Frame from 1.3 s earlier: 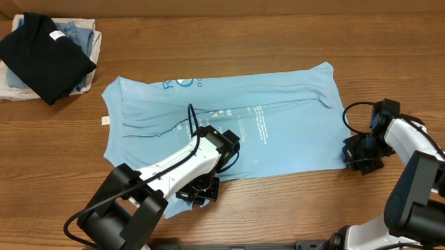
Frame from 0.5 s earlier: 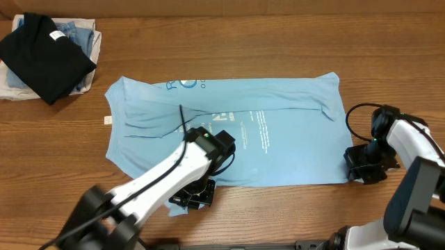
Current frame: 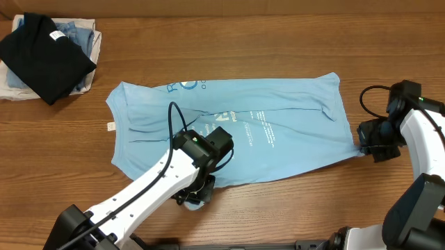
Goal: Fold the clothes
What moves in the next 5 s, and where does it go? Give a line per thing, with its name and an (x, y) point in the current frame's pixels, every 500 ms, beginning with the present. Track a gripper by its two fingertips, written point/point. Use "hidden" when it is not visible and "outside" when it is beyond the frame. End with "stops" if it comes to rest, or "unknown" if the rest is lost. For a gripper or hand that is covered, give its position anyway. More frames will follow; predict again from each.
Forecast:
light blue t-shirt: (226, 133) (225, 128) (224, 123) (224, 119) (224, 119) (224, 119) (224, 119) (224, 119) (223, 118) (219, 117) (217, 116)
robot's left gripper: (186, 197)/(190, 198) (169, 164)/(170, 164) (169, 133)/(172, 132) (153, 125)/(159, 125) (136, 114)/(144, 113) (144, 135)/(176, 131) (150, 146)/(179, 145) (155, 144)/(169, 144) (160, 126)/(160, 126) (136, 121)/(136, 121) (131, 122)/(133, 121)
robot's right gripper: (363, 150)/(363, 150) (359, 140)/(359, 140) (340, 123)/(341, 123) (349, 116)/(349, 116) (343, 114)/(343, 114) (340, 109)/(344, 119) (337, 109)/(342, 120) (337, 109)/(342, 120) (337, 110)/(342, 120) (337, 111)/(342, 120) (332, 102)/(337, 114)

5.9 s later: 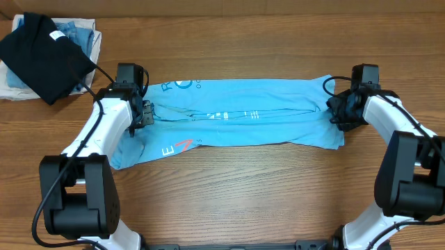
robot's left gripper: (133, 122)/(135, 121) (134, 121)/(134, 121) (132, 113)/(132, 113) (130, 111)/(130, 111) (126, 103)/(130, 102) (109, 110)/(143, 104) (149, 117)/(149, 117) (157, 135)/(157, 135) (156, 137)/(156, 137) (142, 139)/(144, 138) (138, 142)/(138, 142)
robot's right gripper: (331, 108)/(338, 121) (334, 115)/(335, 116) (342, 97)/(342, 97) (343, 99)/(343, 100) (338, 86)/(341, 92) (332, 87)/(351, 109) (327, 93)/(331, 97) (319, 113)/(322, 115) (324, 112)/(326, 114) (330, 120)/(330, 120) (337, 129)/(337, 129)

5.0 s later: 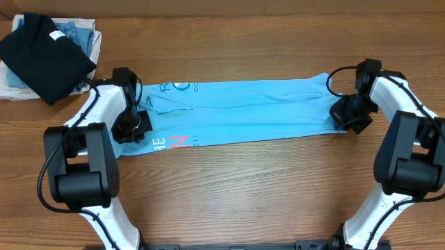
light blue t-shirt: (216, 113) (221, 114) (225, 114) (225, 114) (225, 114) (225, 114) (227, 114) (240, 115) (252, 117) (251, 117) (241, 117)
robot's left gripper: (138, 142)/(138, 142) (122, 131)/(126, 130) (109, 130)/(141, 119) (110, 135)/(142, 125) (111, 136)/(143, 125) (113, 136)/(145, 125) stops
robot's right gripper: (337, 129)/(337, 129) (350, 116)/(362, 128) (345, 79)/(373, 96) (342, 84)/(369, 96) (332, 97)/(353, 109) (327, 97)/(345, 110) (319, 104)/(327, 110) (323, 109)/(324, 109) (353, 118)/(354, 118) (360, 108)/(360, 108) (325, 105)/(326, 105)

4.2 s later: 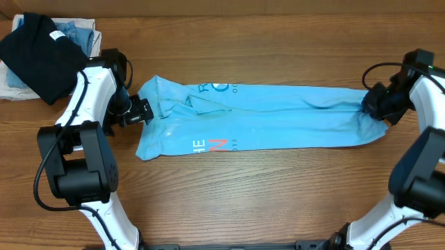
light blue t-shirt: (257, 117) (247, 117) (237, 117) (232, 117) stops
robot's right gripper: (365, 112)/(366, 113) (348, 106)/(349, 106) (307, 105)/(310, 106) (278, 110)/(304, 115) (318, 86)/(347, 98) (309, 102)/(330, 114) (305, 108)/(322, 118) (307, 110)/(319, 117) (306, 104)/(306, 104) (284, 90)/(284, 90) (263, 85)/(278, 95)

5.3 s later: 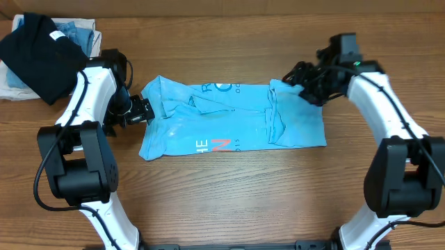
robot's right gripper: (285, 81)/(301, 93) (279, 122)/(297, 129) (273, 129)/(290, 133) (280, 129)/(288, 131) (279, 128)/(288, 129) (280, 134)/(288, 136) (283, 138)/(283, 138) (262, 143)/(274, 145) (280, 122)/(292, 125) (288, 105)/(290, 106) (303, 119)/(303, 119)

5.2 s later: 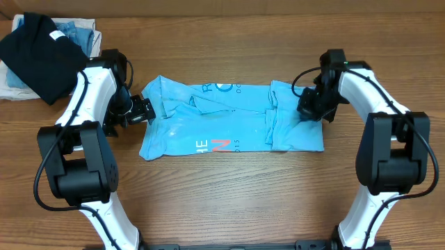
robot's right gripper: (301, 116)/(301, 116) (281, 96)/(287, 98) (268, 115)/(268, 115) (329, 71)/(361, 86) (317, 107)/(344, 121) (303, 118)/(322, 129) (308, 130)/(309, 130) (327, 118)/(327, 118) (296, 118)/(296, 118) (262, 125)/(267, 125) (253, 126)/(271, 129)

